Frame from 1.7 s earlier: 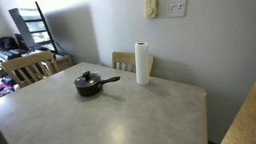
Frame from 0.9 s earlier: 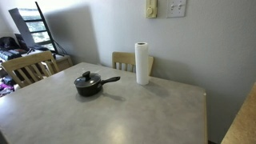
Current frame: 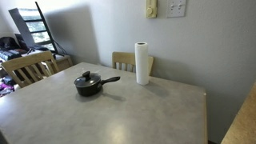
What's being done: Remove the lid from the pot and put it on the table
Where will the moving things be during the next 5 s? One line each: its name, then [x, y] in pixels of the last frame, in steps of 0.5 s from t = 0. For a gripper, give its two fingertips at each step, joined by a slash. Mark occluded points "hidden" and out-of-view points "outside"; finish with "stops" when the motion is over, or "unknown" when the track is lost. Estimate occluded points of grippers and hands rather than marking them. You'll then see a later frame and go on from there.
black two-finger gripper: outside outside outside outside outside [5, 50]/[12, 52] [19, 52]/[27, 55] [37, 54]/[47, 58] [50, 53]/[61, 57] [63, 57]/[75, 60] [70, 62]/[81, 64]

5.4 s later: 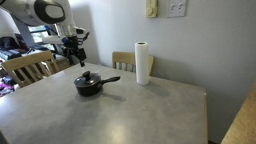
glass lid with black knob: [87, 79] [87, 79] [87, 79] [87, 79] [86, 79] [82, 78] [89, 75] [100, 72] [109, 77] [112, 93] [112, 106]
black two-finger gripper: [72, 64]/[83, 66] [78, 69]/[90, 71] [81, 72]/[93, 74] [83, 75]/[90, 76] [84, 78]/[88, 79] [80, 74]/[84, 75] [87, 71]/[91, 71] [96, 68]/[101, 68] [105, 73]/[111, 73] [109, 89]/[116, 89] [108, 101]/[116, 101]

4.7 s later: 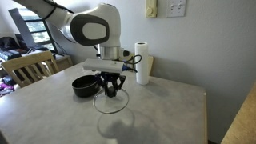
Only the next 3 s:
glass lid with black knob: [111, 100] [113, 111] [117, 114] stops
black two-finger gripper: [107, 96]/[115, 96] [109, 106]/[117, 106] [113, 110]/[120, 110] [112, 104]/[126, 105] [109, 90]/[127, 92] [97, 77]/[115, 81] [89, 69]/[107, 74]

